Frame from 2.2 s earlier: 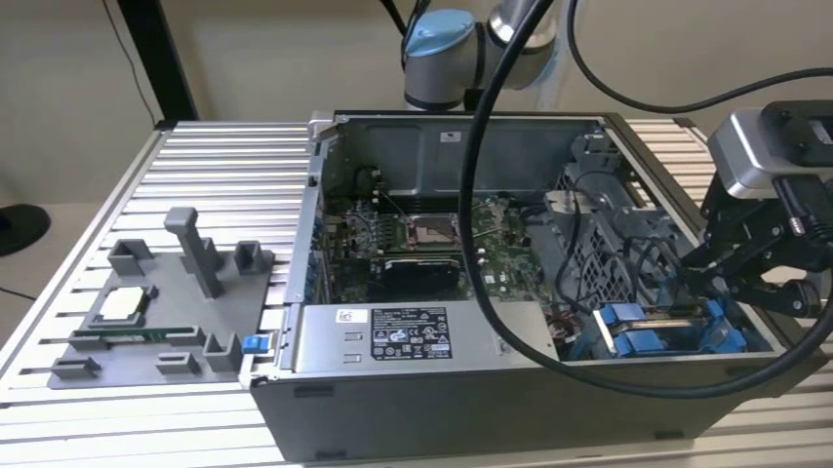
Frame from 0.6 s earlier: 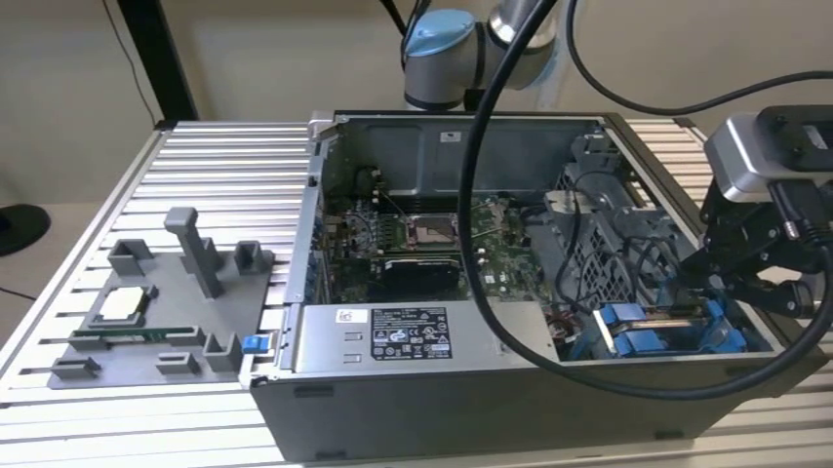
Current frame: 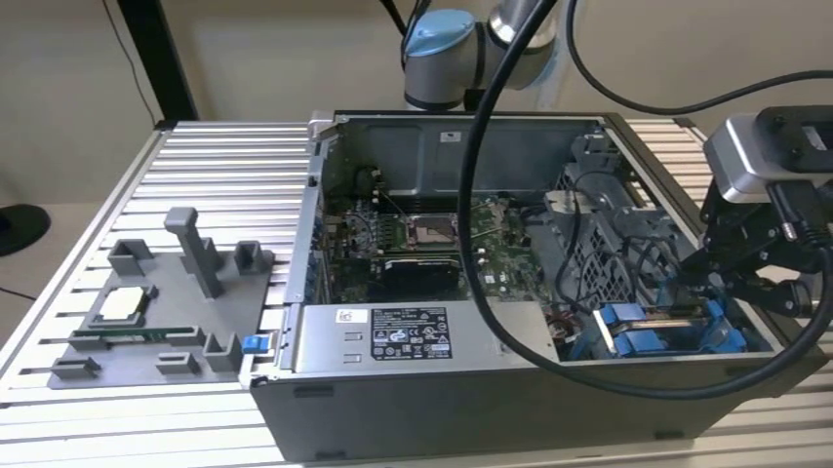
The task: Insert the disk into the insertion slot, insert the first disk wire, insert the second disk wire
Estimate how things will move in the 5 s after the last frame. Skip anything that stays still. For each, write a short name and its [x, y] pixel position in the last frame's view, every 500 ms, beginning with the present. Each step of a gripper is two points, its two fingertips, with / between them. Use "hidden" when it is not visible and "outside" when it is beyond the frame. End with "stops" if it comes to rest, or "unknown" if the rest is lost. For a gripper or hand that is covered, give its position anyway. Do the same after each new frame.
gripper: [695, 273]/[695, 273] [692, 273]/[692, 273] [681, 275]/[681, 275] [674, 281]/[674, 281] [683, 288]/[683, 288] [684, 288]/[684, 288] [676, 293]/[676, 293] [677, 296]/[677, 296] [678, 296]/[678, 296] [685, 297]/[685, 297] [694, 301]/[694, 301]

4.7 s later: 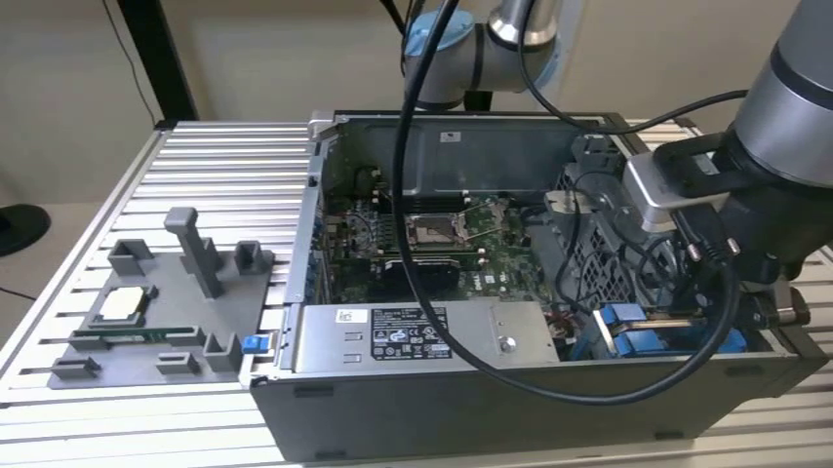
gripper: [689, 298]/[689, 298] [695, 301]/[695, 301] [691, 296]/[691, 296] [688, 294]/[688, 294] [690, 300]/[690, 300] [698, 289]/[698, 289] [701, 263]/[719, 284] [684, 231]/[749, 311] [682, 232]/[745, 314] [686, 221]/[744, 304] [690, 213]/[743, 298]

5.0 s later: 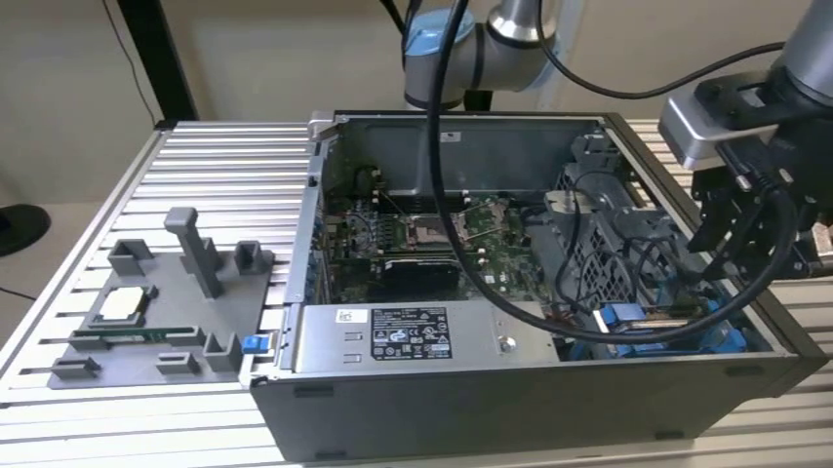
gripper: [690, 213]/[743, 298] [694, 215]/[745, 302] [690, 217]/[739, 307] [691, 219]/[737, 312] [693, 222]/[738, 316] [690, 223]/[733, 317] [688, 225]/[728, 318] [685, 221]/[723, 315] [685, 219]/[721, 313] [684, 218]/[720, 312] [692, 268]/[692, 268]

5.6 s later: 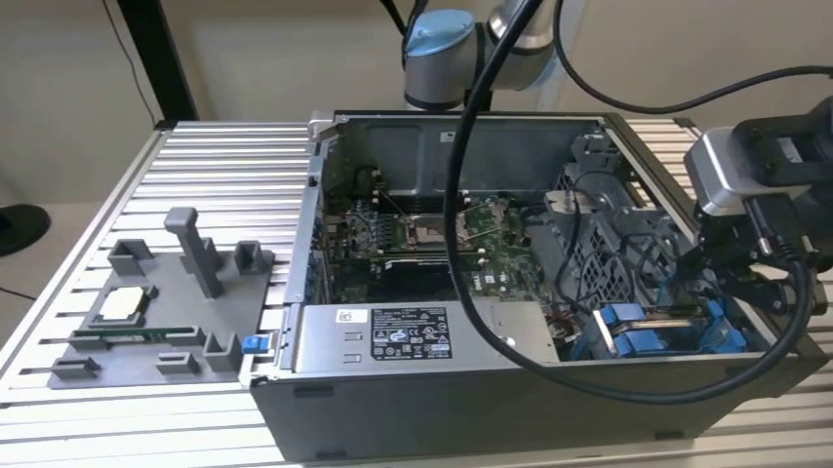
gripper: [691, 269]/[691, 269] [682, 270]/[682, 270] [682, 280]/[682, 280] [690, 292]/[690, 292] [691, 290]/[691, 290] [676, 288]/[676, 288] [671, 284]/[671, 284] [673, 285]/[673, 285] [671, 288]/[671, 288] stops

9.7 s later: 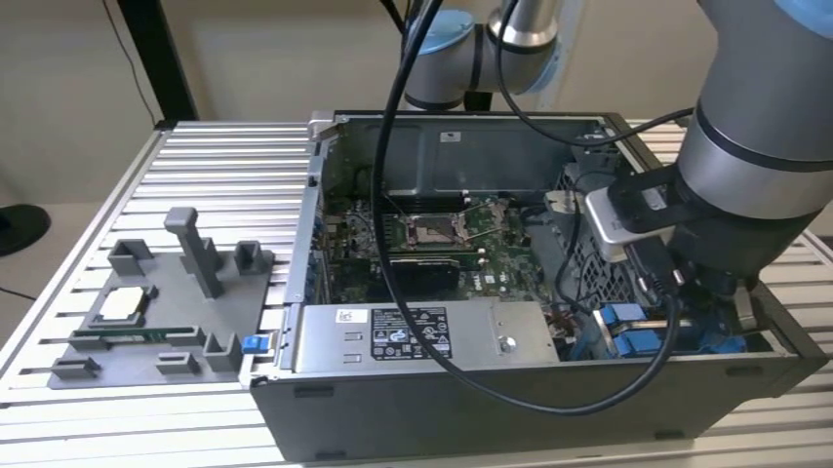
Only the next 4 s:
gripper: [674, 300]/[674, 300] [672, 302]/[672, 302] [672, 303]/[672, 303] [671, 305]/[671, 305] [653, 259]/[699, 344] [662, 244]/[711, 331] [673, 226]/[727, 314] [685, 207]/[743, 296] [689, 201]/[748, 290]

